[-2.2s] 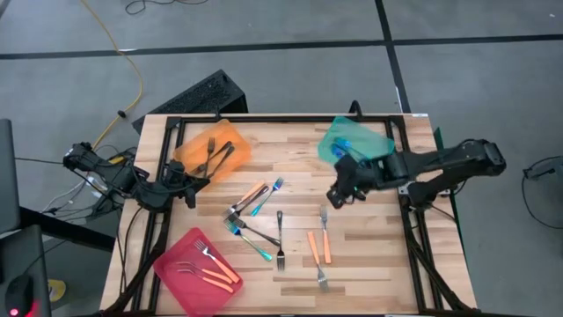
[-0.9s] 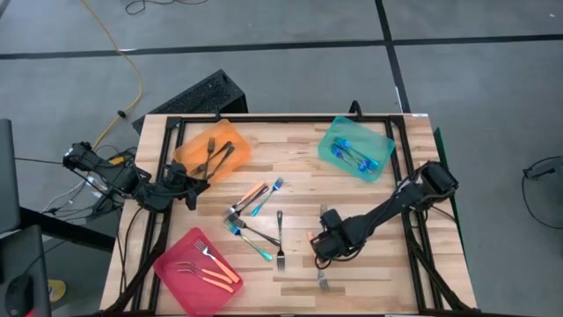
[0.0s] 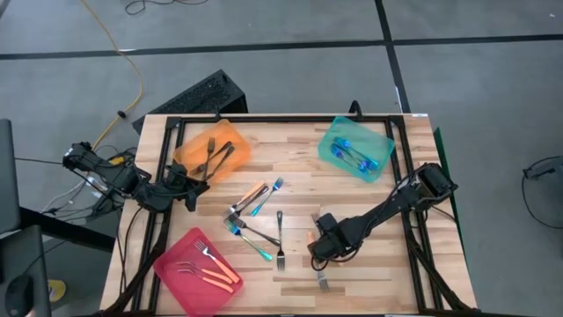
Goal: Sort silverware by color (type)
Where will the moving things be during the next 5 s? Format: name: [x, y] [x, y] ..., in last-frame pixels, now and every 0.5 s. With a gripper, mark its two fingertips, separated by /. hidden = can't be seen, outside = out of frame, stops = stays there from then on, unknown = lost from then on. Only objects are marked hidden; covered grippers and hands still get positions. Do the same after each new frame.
orange-handled fork: [328, 238] [329, 235] [303, 209] [270, 192] [252, 186] [246, 197] [243, 206] [211, 230] [197, 243] [205, 253] [213, 260]
robot's left gripper: [207, 184]/[209, 186] [207, 183]/[209, 185] [207, 183]/[209, 185] [207, 181]/[209, 183] [206, 177]/[209, 179] [206, 177]/[209, 180] [207, 180]/[209, 182] [208, 188]/[210, 190] [207, 196]/[209, 199] stops
robot's right gripper: [331, 243]/[334, 241] [329, 236]/[332, 234] [308, 213]/[310, 211] [269, 200]/[270, 198] [246, 193]/[247, 191] [247, 201]/[246, 198] [239, 218]/[239, 214] [207, 243]/[208, 239] [189, 241]/[191, 239] [202, 255]/[204, 252] [212, 259]/[214, 256]

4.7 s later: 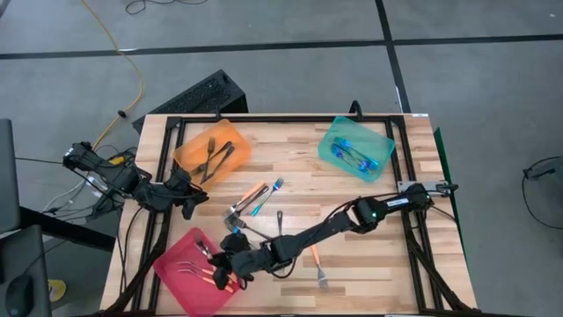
robot's right gripper: [208, 259]/[210, 257] [214, 259]/[216, 256] [216, 261]/[218, 258] [215, 260]/[218, 256] [214, 260]/[217, 256] [206, 253]/[209, 248] [264, 218]/[267, 213] [303, 214]/[306, 208] [264, 233]/[266, 226] [252, 223]/[257, 211] [251, 232]/[255, 223]

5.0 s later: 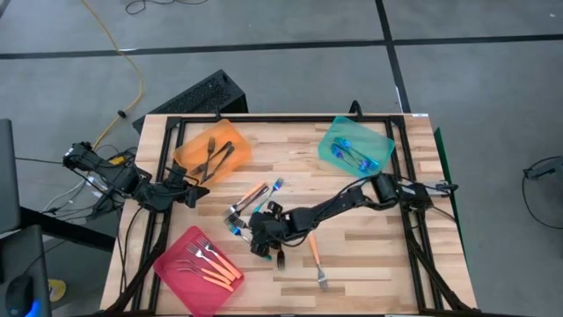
black fork: [255, 231] [256, 230] [256, 227] [255, 225] [252, 223] [250, 205] [238, 169] [225, 134] [220, 125] [215, 140] [215, 151]
robot's left gripper: [207, 189]/[209, 191] [207, 189]/[209, 191] [207, 190]/[209, 191] [207, 190]/[209, 191] [207, 190]/[209, 191] [207, 189]/[209, 190] [207, 190]/[209, 191] [207, 186]/[209, 187] [206, 179]/[208, 180] [206, 178]/[208, 179] [204, 173]/[206, 174]
robot's right gripper: [251, 232]/[255, 223] [257, 229]/[260, 223] [259, 229]/[259, 228] [255, 227]/[256, 227] [251, 222]/[252, 221] [250, 208]/[250, 208] [244, 166]/[244, 165] [226, 134]/[226, 133] [219, 127]/[219, 126] [210, 142]/[210, 142] [213, 151]/[212, 151]

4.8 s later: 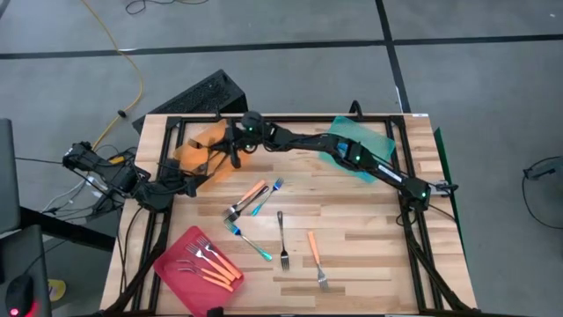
robot's right gripper: [211, 147]/[211, 147] [212, 158]/[212, 158] [216, 156]/[216, 156] [219, 159]/[219, 159] [220, 160]/[219, 158] [220, 160]/[220, 158] [220, 161]/[220, 158] [219, 161]/[219, 158] [218, 160]/[218, 156] [218, 165]/[218, 157] [218, 150]/[219, 141]

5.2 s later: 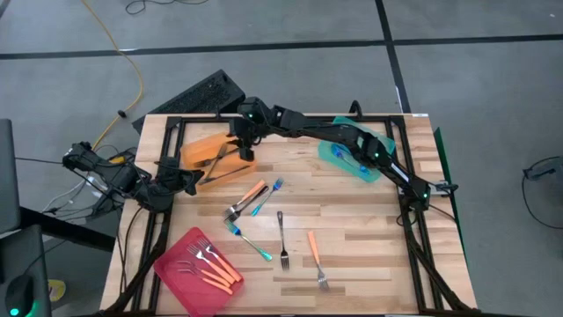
robot's left gripper: [201, 171]/[204, 172] [201, 170]/[204, 171] [201, 170]/[204, 171] [201, 170]/[204, 171] [201, 170]/[204, 171] [206, 170]/[208, 171] [208, 167]/[208, 167] [223, 170]/[223, 170] [239, 197]/[239, 200] [244, 223]/[238, 233] [253, 231]/[247, 241]
robot's right gripper: [227, 145]/[227, 138] [242, 171]/[242, 171] [248, 172]/[248, 172] [241, 161]/[241, 161] [245, 163]/[244, 162] [251, 129]/[251, 127] [311, 122]/[311, 120] [329, 144]/[329, 142] [325, 161]/[324, 159] [316, 169]/[316, 167] [312, 177]/[312, 175]

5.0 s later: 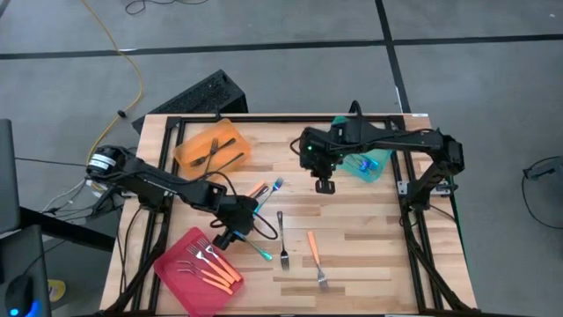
iridescent blue-green fork: [248, 240] [248, 240] [248, 240] [248, 240] [248, 240] [250, 238] [252, 233] [259, 207] [255, 174] [250, 141] [248, 123]
robot's left gripper: [253, 231]/[247, 241] [251, 234]/[245, 244] [249, 236]/[243, 245] [248, 235]/[243, 242] [245, 237]/[243, 240] [245, 236]/[245, 236] [247, 232]/[247, 232] [255, 207]/[255, 207] [253, 155]/[253, 155] [241, 128]/[241, 128] [245, 127]/[245, 127]
robot's right gripper: [312, 177]/[312, 175] [310, 178]/[310, 176] [308, 177]/[308, 175] [308, 177]/[308, 175] [308, 177]/[308, 175] [308, 177]/[308, 175] [308, 176]/[308, 174] [306, 154]/[306, 152] [302, 140]/[302, 138] [286, 132]/[287, 127] [257, 136]/[256, 122]

